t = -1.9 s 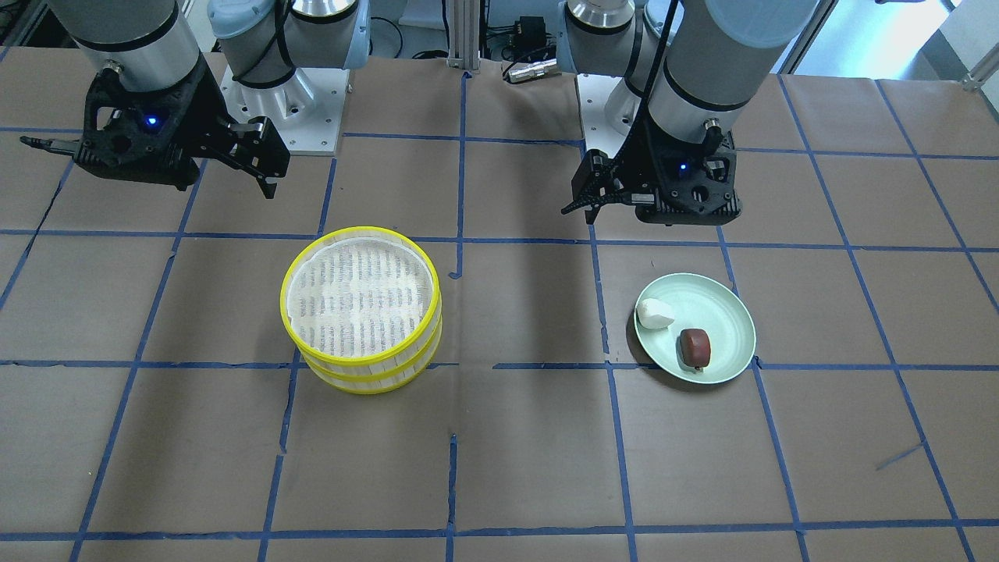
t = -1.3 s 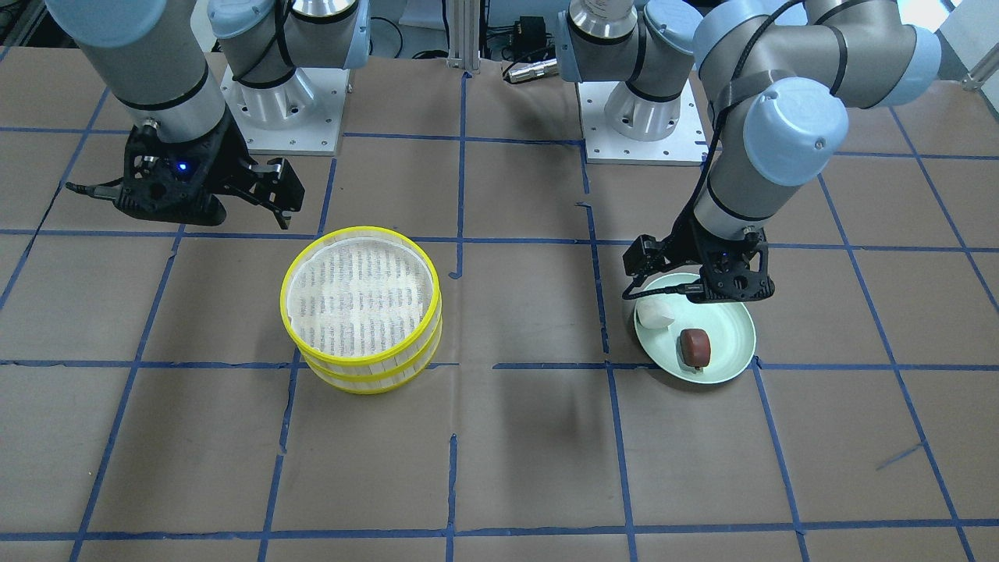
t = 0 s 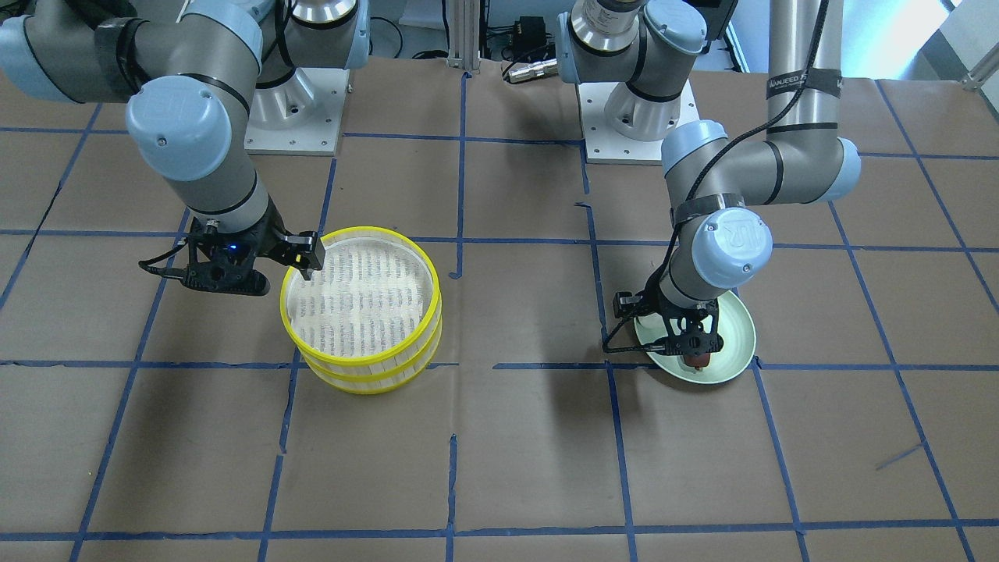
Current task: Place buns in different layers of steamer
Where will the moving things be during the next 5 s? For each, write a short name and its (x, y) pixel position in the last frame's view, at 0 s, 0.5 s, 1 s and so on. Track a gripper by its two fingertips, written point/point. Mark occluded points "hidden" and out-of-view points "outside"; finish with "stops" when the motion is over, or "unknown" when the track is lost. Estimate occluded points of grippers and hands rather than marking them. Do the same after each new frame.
yellow-rimmed steamer layer: (361, 303) (361, 303) (361, 303) (361, 303) (356, 300) (345, 294) (308, 287) (275, 277) (242, 267) (269, 273) (305, 281)
white bun: hidden (656, 314) (656, 314) (656, 314) (659, 310) (666, 304) (580, 308) (474, 317) (367, 325) hidden hidden
robot's left gripper: (664, 312)/(625, 315) (666, 311)/(628, 314) (668, 310)/(629, 313) (664, 307)/(630, 310) (653, 306)/(648, 306) (663, 292)/(658, 293) (588, 281)/(584, 282) (423, 283)/(418, 283) (391, 290)/(372, 292) (449, 300)/(392, 310) (578, 337)/(519, 348)
robot's right gripper: (307, 273)/(250, 268) (299, 280)/(270, 278) (300, 286)/(275, 284) (290, 288)/(285, 288) (288, 289)/(283, 288) (270, 280)/(265, 279) (186, 261)/(180, 261) (160, 257)/(154, 257) (155, 256)/(150, 256) (175, 255)/(169, 254) (223, 262)/(217, 262)

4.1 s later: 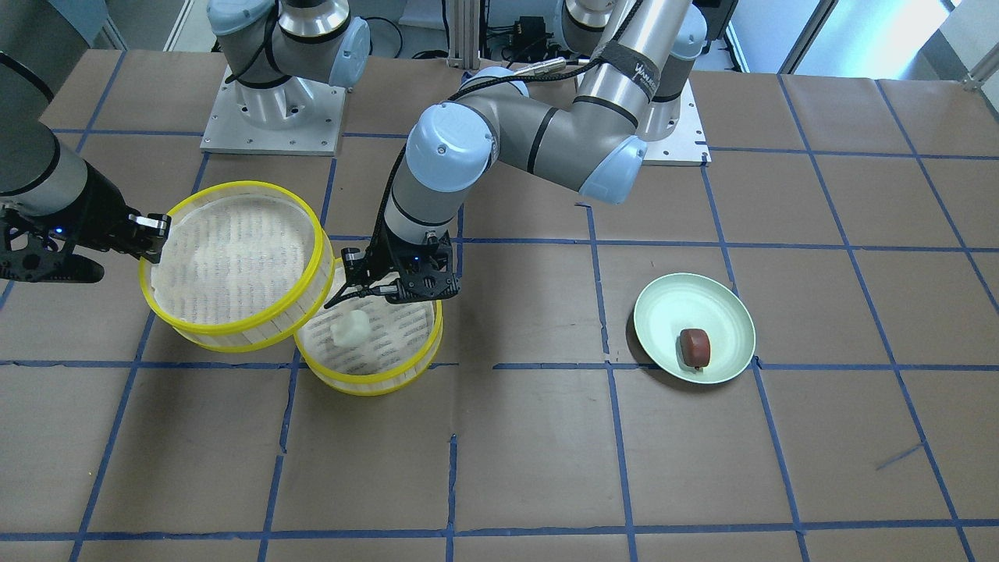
yellow-rimmed steamer layer: (237, 265) (274, 274) (310, 283) (344, 291) (353, 294) (355, 299) stops
brown bun: (695, 348) (695, 348) (695, 348) (695, 348) (695, 348) (695, 348) (695, 348) (695, 348) (695, 342) (697, 328) (699, 314)
robot's left gripper: (394, 289)/(369, 292) (463, 305)/(405, 317) (597, 340)/(539, 350) (707, 344)/(654, 346) (720, 339)/(673, 339) (711, 342)/(668, 342) (697, 345)/(682, 345) (695, 345)/(687, 345) (697, 346)/(689, 346) (701, 348)/(693, 348) (711, 324)/(705, 324)
robot's right gripper: (156, 255)/(150, 255) (182, 255)/(176, 255) (228, 264)/(223, 264) (269, 277)/(264, 277) (279, 282)/(274, 282) (282, 287)/(277, 287) stops

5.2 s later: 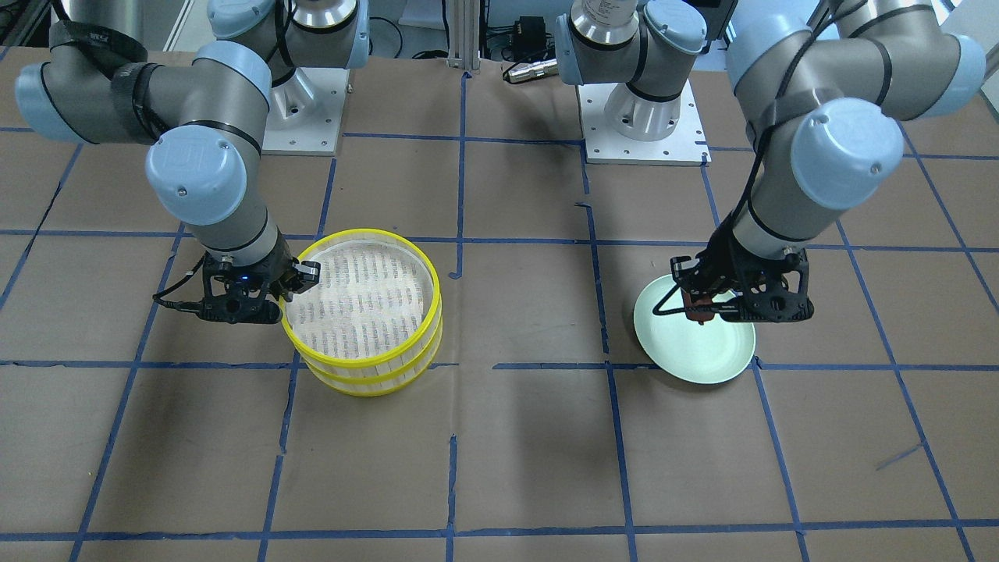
brown bun: (699, 308) (664, 289) (628, 270) (543, 265) (435, 268) (391, 269) (383, 270) (375, 271) stops
robot's left gripper: (699, 296)/(692, 297) (652, 254)/(644, 254) (629, 249)/(621, 249) (556, 251)/(549, 251) (423, 249)/(416, 249) (410, 259)/(376, 260) (442, 252)/(378, 256) (528, 248)/(460, 252) (664, 234)/(590, 232) (705, 229)/(630, 226) (705, 230)/(630, 226)
robot's right gripper: (287, 294)/(281, 293) (288, 292)/(282, 292) (297, 292)/(278, 291) (294, 275)/(230, 271) (269, 239)/(197, 233) (266, 220)/(191, 214) (258, 209)/(180, 202) (254, 209)/(174, 202) stops

